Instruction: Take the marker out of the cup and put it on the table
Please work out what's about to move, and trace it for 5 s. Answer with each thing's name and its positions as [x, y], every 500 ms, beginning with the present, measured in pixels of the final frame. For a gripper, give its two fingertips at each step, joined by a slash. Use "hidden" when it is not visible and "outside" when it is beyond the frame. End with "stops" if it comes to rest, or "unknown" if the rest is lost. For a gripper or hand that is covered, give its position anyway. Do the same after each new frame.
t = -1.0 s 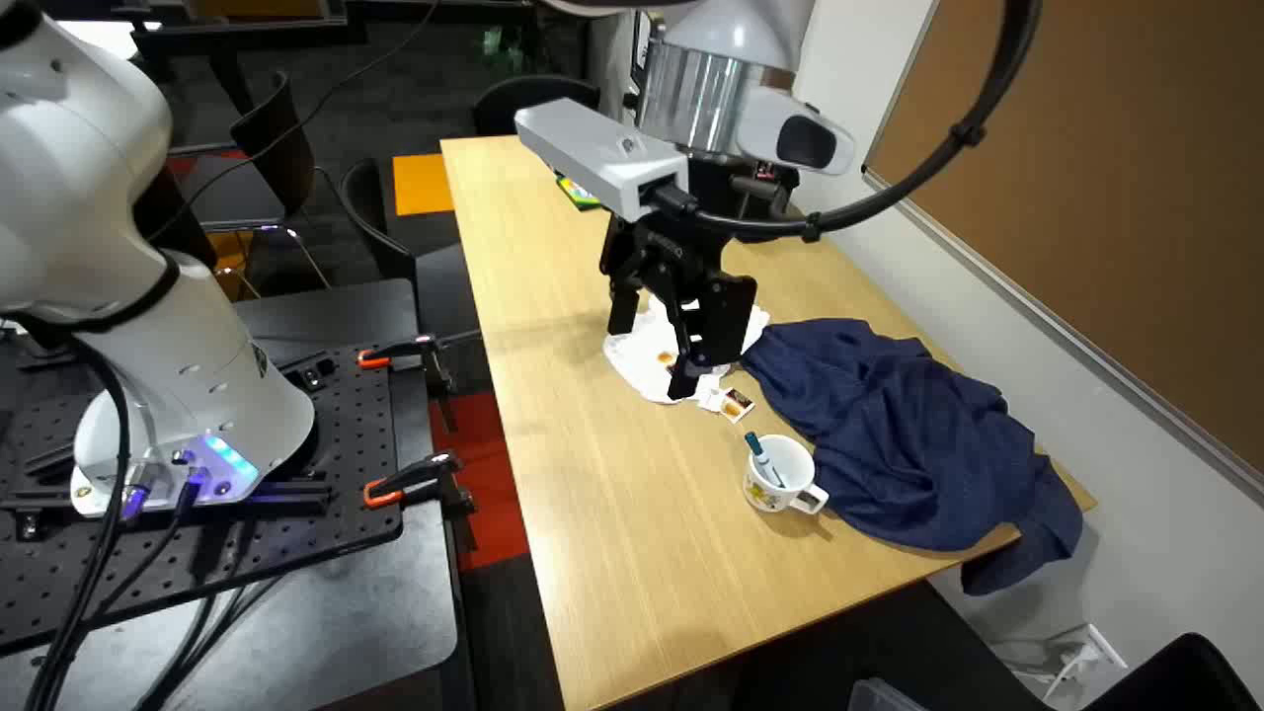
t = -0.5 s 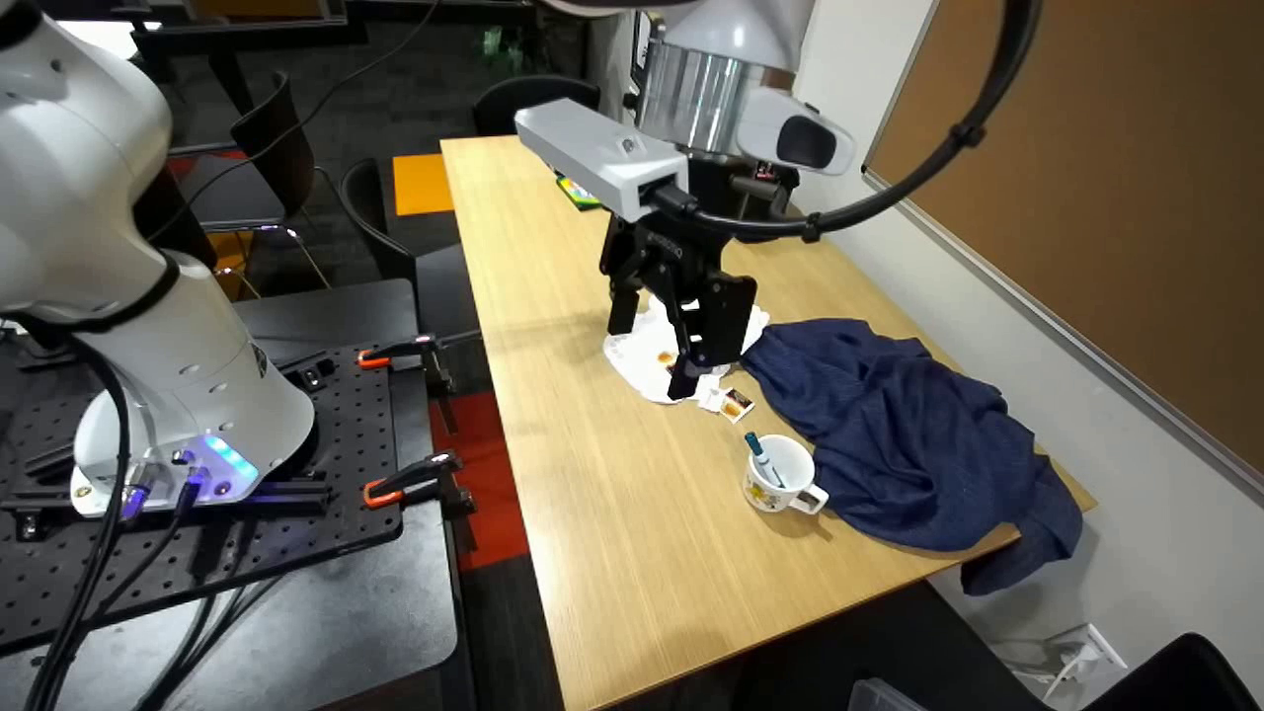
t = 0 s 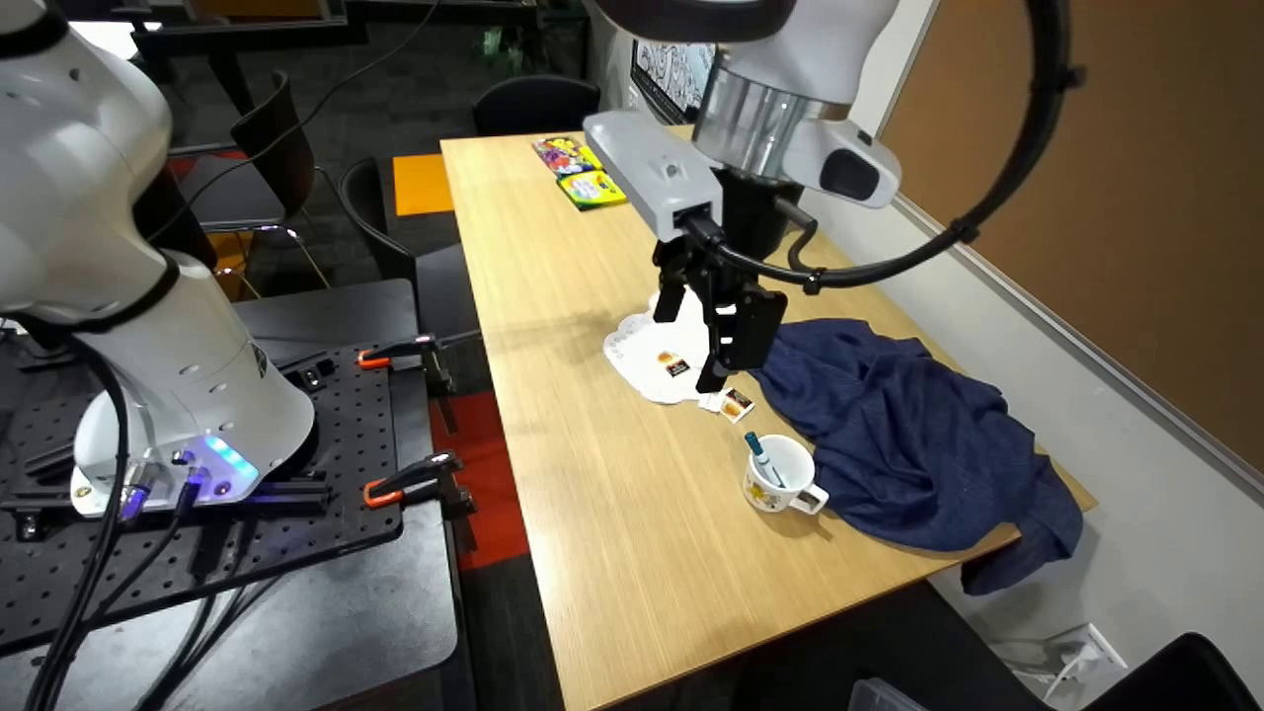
gripper: [711, 388]/[668, 324] [746, 393]/[726, 330] [743, 418]/[737, 358] [742, 442]/[741, 388] [751, 459]/[753, 409] [767, 479]/[770, 428] [769, 480]/[773, 429] [767, 470]/[773, 438] [766, 466]/[770, 451] [762, 470]/[767, 452] [765, 471]/[768, 461]

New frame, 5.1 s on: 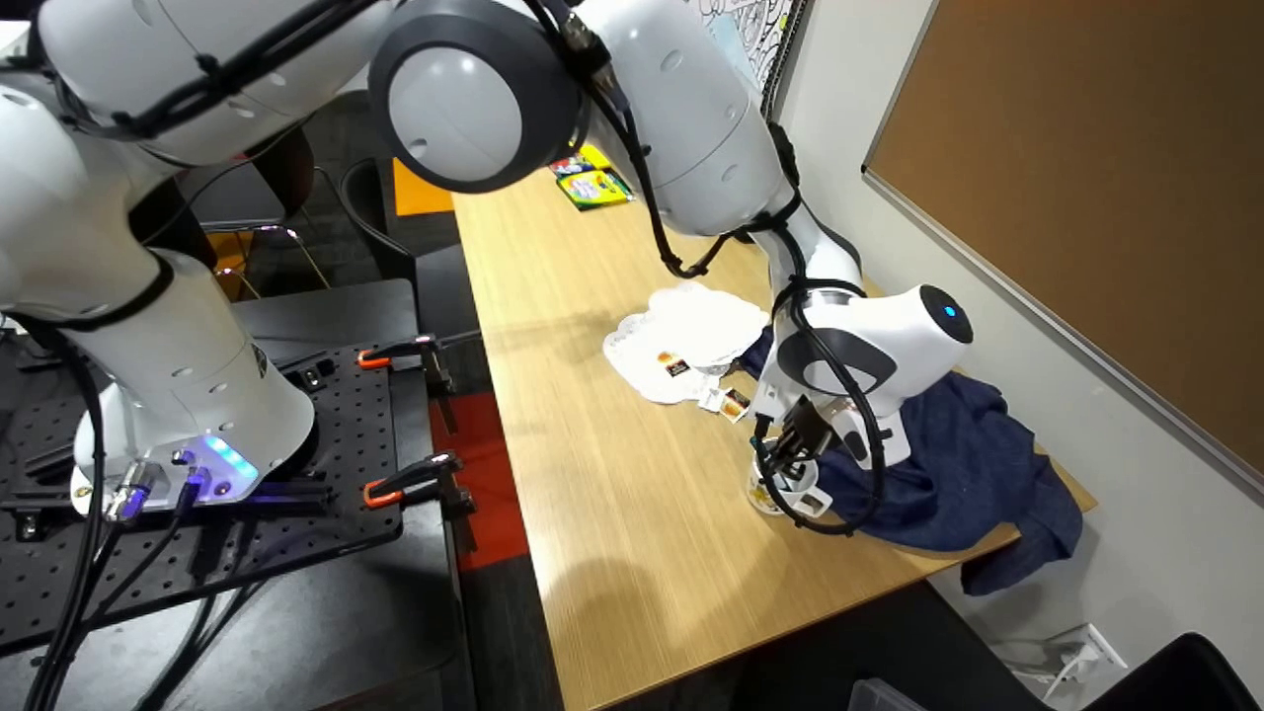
green and white marker: [778, 472] [789, 458] [792, 436] [747, 433] [726, 436] [714, 445] [680, 453] [670, 469] [663, 482] stops
gripper: [769, 470]/[772, 461] [790, 452]/[792, 441] [779, 434]/[780, 423] [724, 431]/[726, 419] [708, 429]/[710, 418] [701, 437]/[706, 427] [664, 438]/[670, 430] [660, 459]/[667, 452] [659, 471]/[681, 448] [671, 466]/[706, 428] [672, 441]/[705, 394]

